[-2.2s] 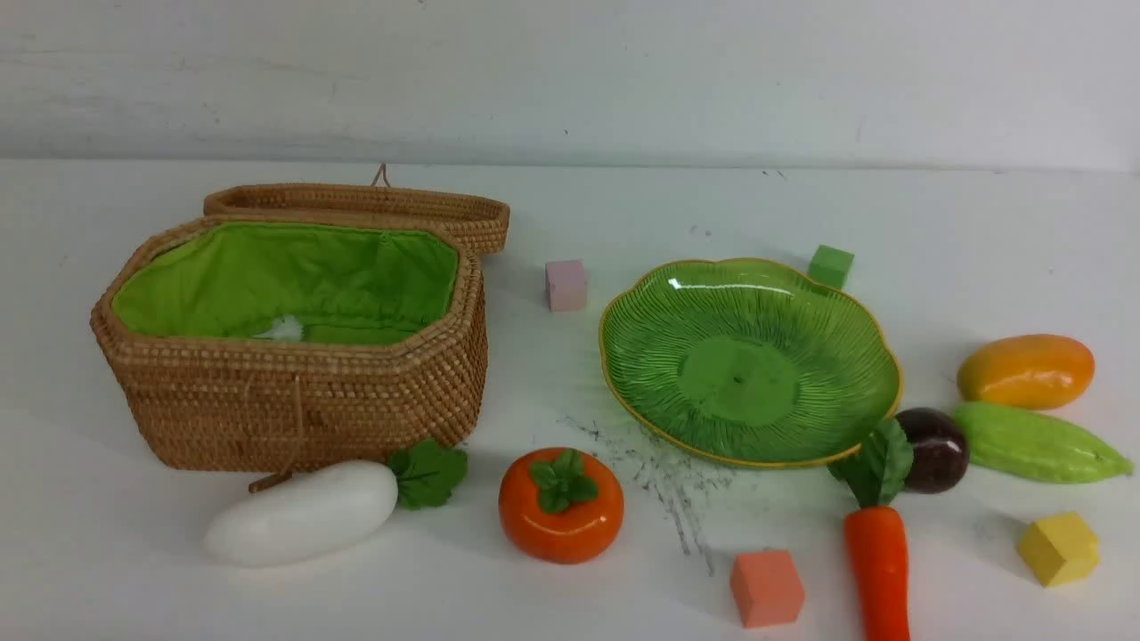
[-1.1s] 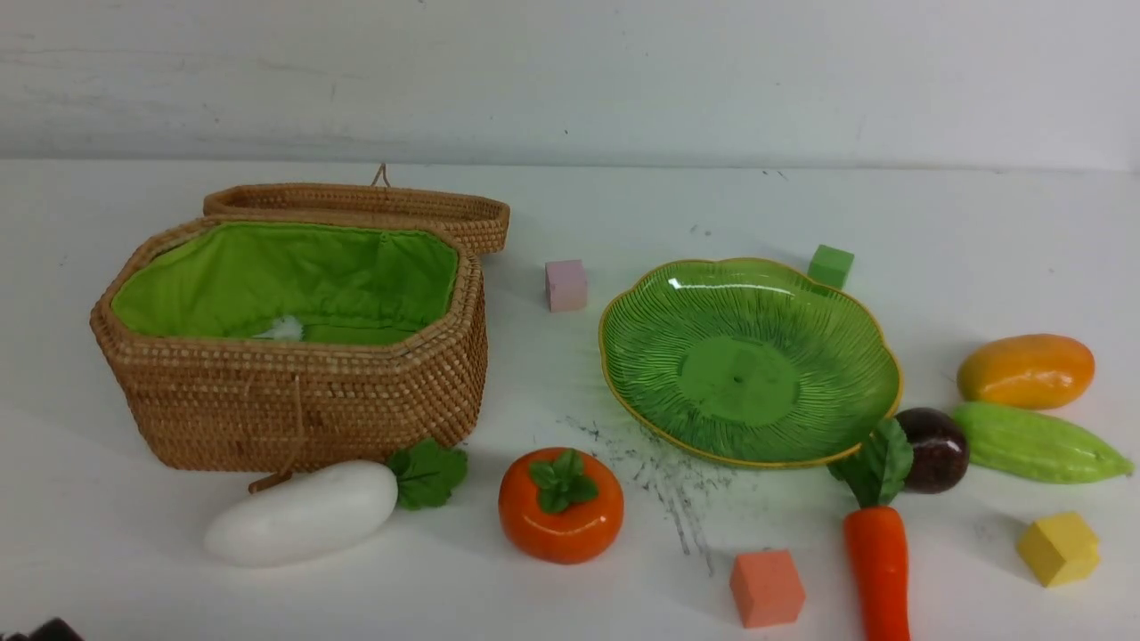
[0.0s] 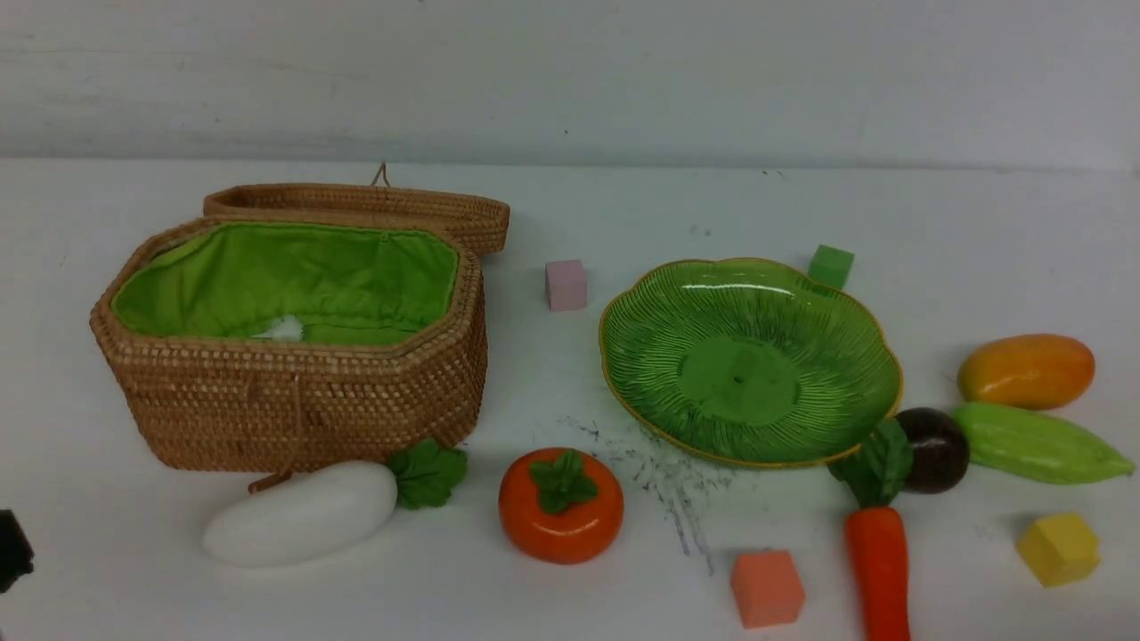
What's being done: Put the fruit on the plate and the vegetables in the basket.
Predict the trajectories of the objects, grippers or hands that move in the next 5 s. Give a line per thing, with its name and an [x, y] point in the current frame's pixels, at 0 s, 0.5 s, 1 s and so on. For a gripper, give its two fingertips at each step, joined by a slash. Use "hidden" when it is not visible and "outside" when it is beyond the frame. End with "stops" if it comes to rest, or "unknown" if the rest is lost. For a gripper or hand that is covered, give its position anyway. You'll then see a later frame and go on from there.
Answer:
white radish with green leaves: [322, 506] [322, 506] [322, 506] [322, 506] [322, 506] [322, 506] [322, 506] [322, 508] [315, 470] [299, 354] [299, 217]
robot's left gripper: [11, 546]/[11, 546] [164, 539]/[164, 539] [260, 581]/[260, 581] [253, 596]/[253, 596] [241, 602]/[241, 602] [256, 525]/[280, 549] [260, 476]/[304, 550] [281, 496]/[318, 567] [267, 542]/[298, 599] [217, 302]/[247, 379] [241, 203]/[265, 272]

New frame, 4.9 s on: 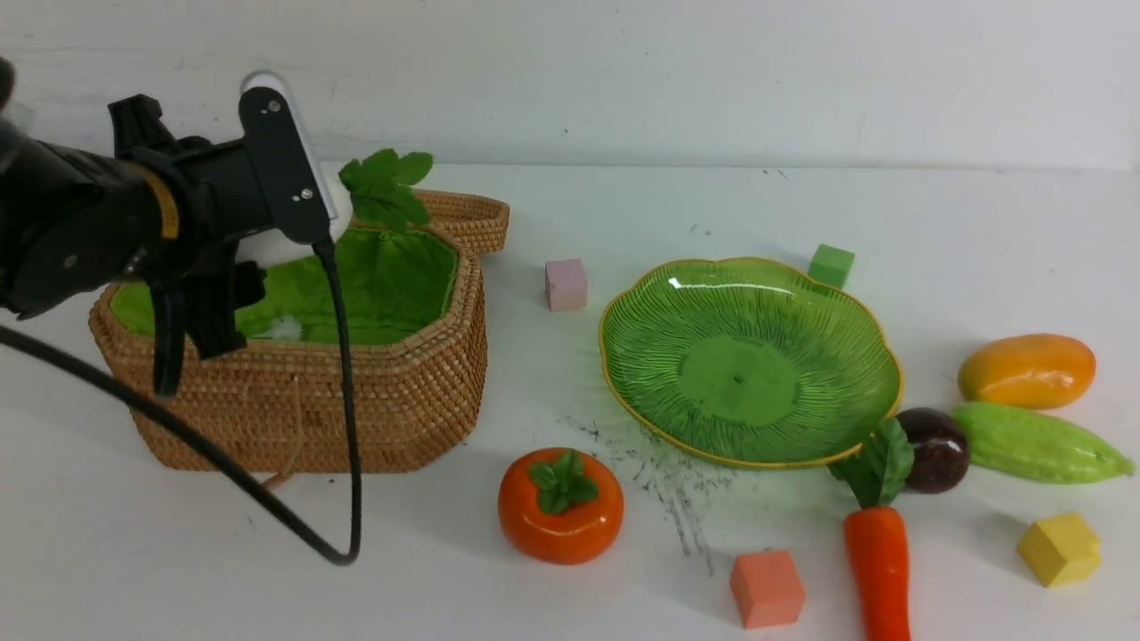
white radish with green leaves: [299, 217] hidden hidden hidden [303, 342] stops
orange persimmon: [561, 506] [561, 506] [561, 506] hidden hidden hidden hidden hidden hidden hidden [773, 393]
robot's left gripper: [231, 203]/[257, 273] [244, 184]/[275, 278] [258, 286]/[291, 293] [573, 508]/[578, 513] [585, 476]/[643, 556] [576, 474]/[620, 540] [580, 468]/[607, 517] [590, 441]/[623, 489] [673, 361]/[712, 409] [789, 315]/[827, 356] [761, 323]/[819, 385]

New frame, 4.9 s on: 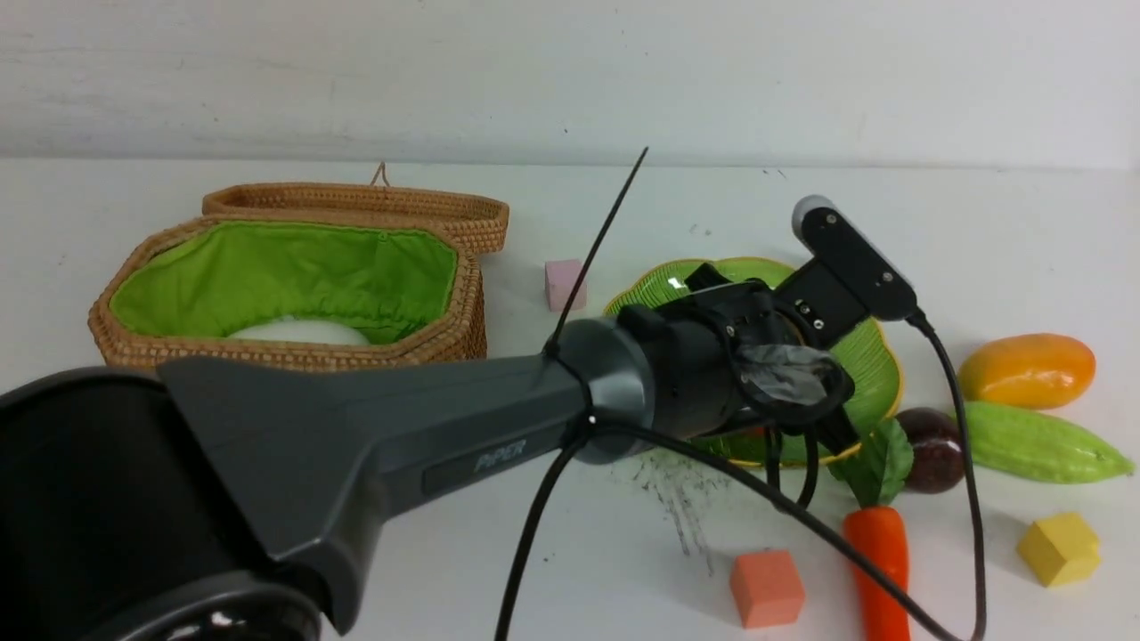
carrot with green leaves: [876, 543] [876, 543] [876, 543] [879, 544] [893, 548] [911, 553] [836, 348] [552, 168] [276, 223] [245, 309] [222, 330]
robot's left gripper: [774, 329]/[819, 379] [758, 238]/[816, 288] [602, 327]/[602, 327] [357, 521]/[357, 521] [296, 476]/[296, 476] [297, 474]/[297, 474] [244, 431]/[244, 431] outside outside outside [174, 453]/[176, 454]
robot's right gripper: outside outside outside [932, 578]/[983, 572] [869, 615]/[932, 615] [871, 629]/[919, 628] [880, 459]/[932, 456] [381, 158]/[425, 130] [263, 252]/[310, 197] [387, 218]/[442, 160] [1039, 222]/[1039, 222]

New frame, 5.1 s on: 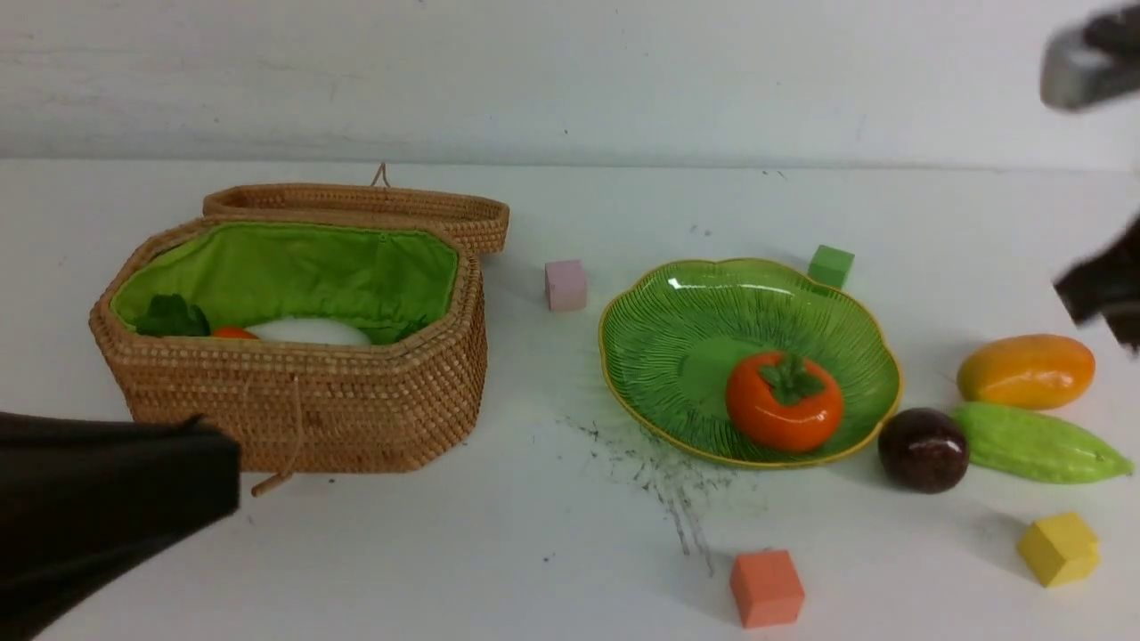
dark purple round fruit: [924, 450] [924, 450] [924, 450] [926, 449] [931, 450] [913, 434] [799, 285] [766, 303] [733, 321] [736, 335] [729, 337]
robot's left gripper: [225, 462]/[227, 463] [286, 461]/[287, 463] [284, 467]/[287, 470] [287, 484]/[290, 486] [293, 497]/[296, 500] [294, 499]/[296, 502] [262, 373]/[265, 376] [208, 277]/[213, 279] [218, 294]/[225, 297] [318, 485]/[323, 492] [342, 524]/[347, 533]
robot's right gripper: [1117, 325]/[1120, 324] [1000, 432]/[1053, 421] [905, 453]/[956, 406] [904, 472]/[932, 409] [903, 478]/[928, 420] [925, 488]/[951, 431] [731, 264]/[789, 237] [673, 307]/[737, 272] [835, 242]/[856, 229] [1080, 371]/[1100, 359] [1005, 461]/[1060, 417]

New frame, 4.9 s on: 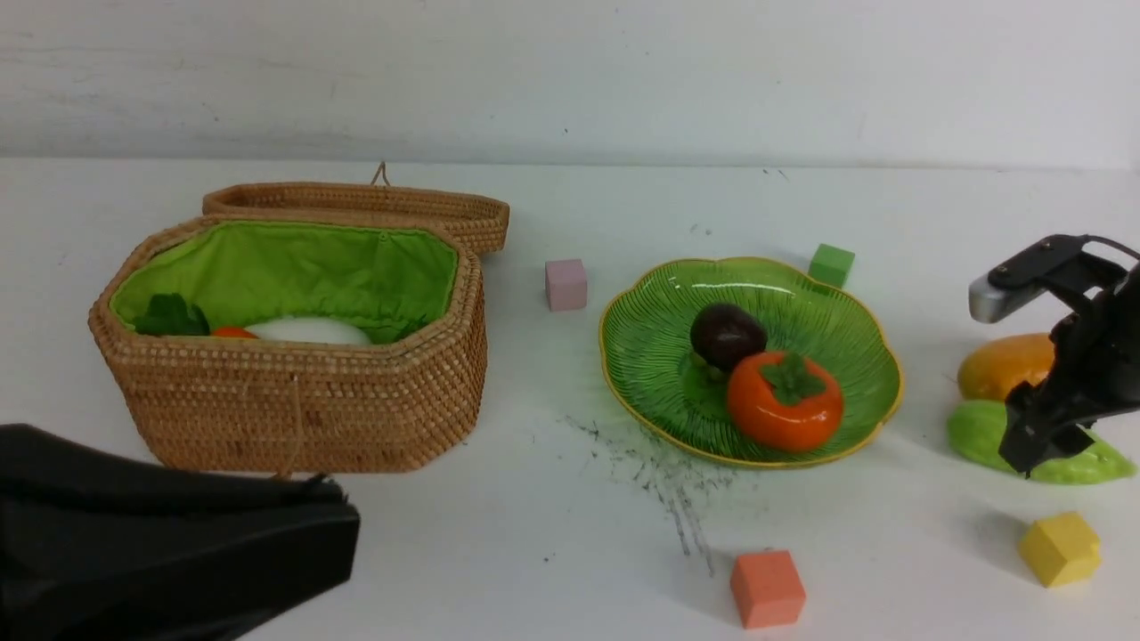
light green gourd: [1037, 443] [1010, 440] [996, 418] [672, 277] [348, 135] [310, 333] [326, 335] stops
yellow-orange mango: [1026, 372] [1010, 363] [1008, 354] [1012, 362] [1016, 369] hidden [1017, 370] [1017, 370] [1015, 375] [1013, 379] [953, 250]
robot's left gripper: [340, 524]/[345, 532] [342, 527]/[347, 535] [342, 527]/[347, 535] [252, 414]/[259, 419] [13, 321]/[23, 322] outside/[7, 338] [187, 384]/[197, 390] [291, 496]/[299, 507] [290, 512]/[298, 523] [295, 525]/[303, 536] [263, 497]/[271, 508]
robot's right gripper: [1010, 461]/[1067, 417] [984, 478]/[1021, 442] [965, 457]/[1002, 431] [840, 232]/[892, 228] [287, 129]/[352, 103] [234, 209]/[313, 153] [600, 137]/[614, 130] [1054, 304]/[1069, 305] [984, 348]/[1076, 363] [959, 378]/[1036, 391] [956, 225]/[1042, 238]

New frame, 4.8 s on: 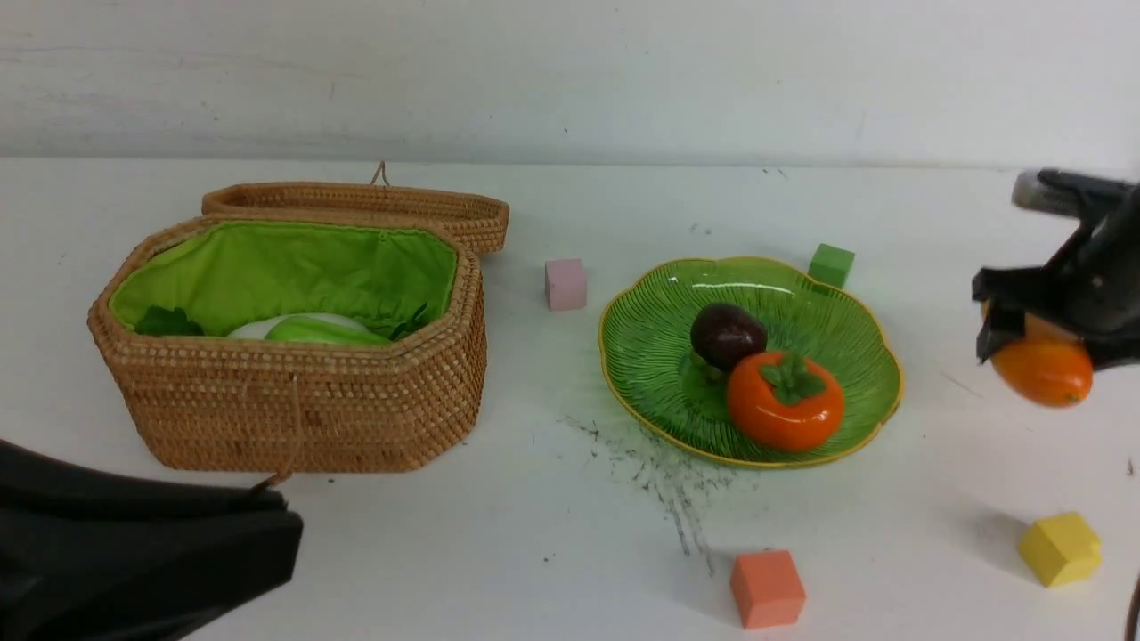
dark purple round fruit: [729, 337] [729, 337] [729, 337] [730, 338] [747, 335] [757, 333] stops
yellow-orange mango: [1033, 347] [834, 103] [709, 247] [684, 315] [678, 347] [674, 366] stops
robot's left gripper: [282, 526]/[290, 537] [230, 438]/[239, 446] [214, 441]/[224, 450] [214, 439]/[225, 449] [214, 440]/[225, 450] [111, 450]/[111, 450] outside outside stops
robot's right gripper: [979, 351]/[1062, 367] [770, 112]/[855, 108] [661, 269]/[735, 254] [643, 329]/[709, 310] [667, 302]/[738, 279] [911, 205]/[918, 204] outside outside outside outside outside

